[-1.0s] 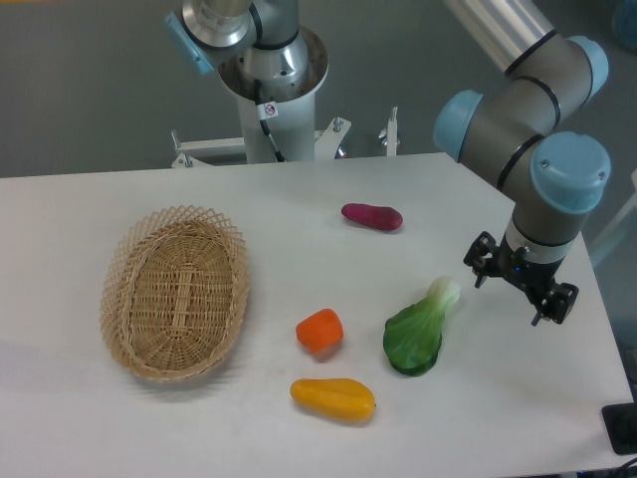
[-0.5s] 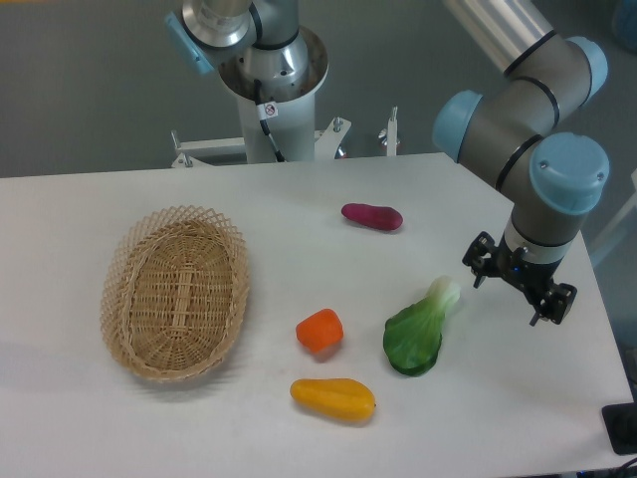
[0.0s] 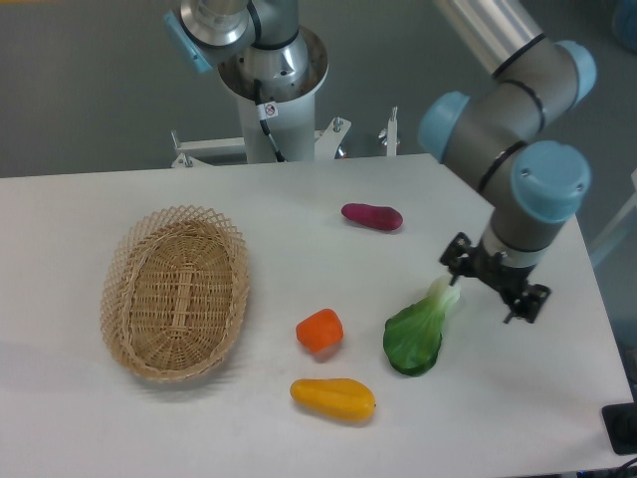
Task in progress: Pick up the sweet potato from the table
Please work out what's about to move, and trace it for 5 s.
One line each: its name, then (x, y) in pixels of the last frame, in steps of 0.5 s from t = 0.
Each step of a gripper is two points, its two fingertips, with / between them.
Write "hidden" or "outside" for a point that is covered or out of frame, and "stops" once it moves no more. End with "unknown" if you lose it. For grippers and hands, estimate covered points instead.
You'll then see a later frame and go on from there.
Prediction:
purple sweet potato: (372, 216) (372, 216) (372, 216) (372, 216) (372, 216) (372, 216) (378, 213) (402, 217) (428, 222) (476, 259) (519, 302)
gripper: (514, 315)/(464, 281) (433, 309)/(390, 273) (396, 268)/(369, 224) (376, 243)/(360, 198) (364, 234)/(351, 191) (359, 235)/(349, 198) (356, 229)/(351, 210) (382, 218)/(380, 211) (412, 230)/(407, 223) (461, 275)/(454, 269) (517, 319)/(508, 313)

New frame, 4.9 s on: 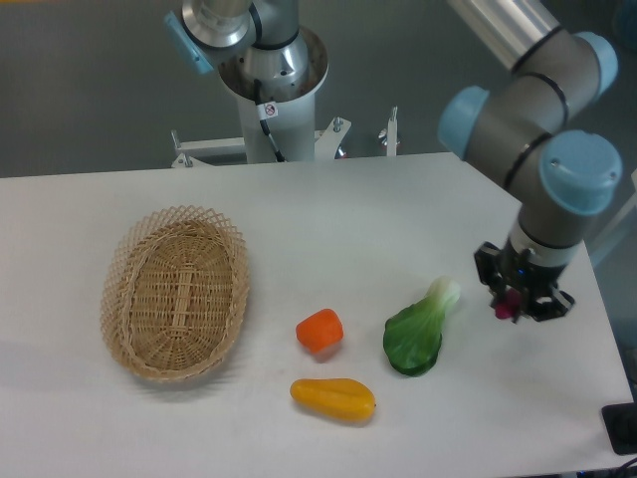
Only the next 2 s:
purple sweet potato: (516, 300) (545, 319) stops
gripper: (510, 314)/(502, 308) (544, 331)/(535, 325) (539, 330)/(530, 324) (538, 332)/(529, 326) (544, 331)/(534, 325)

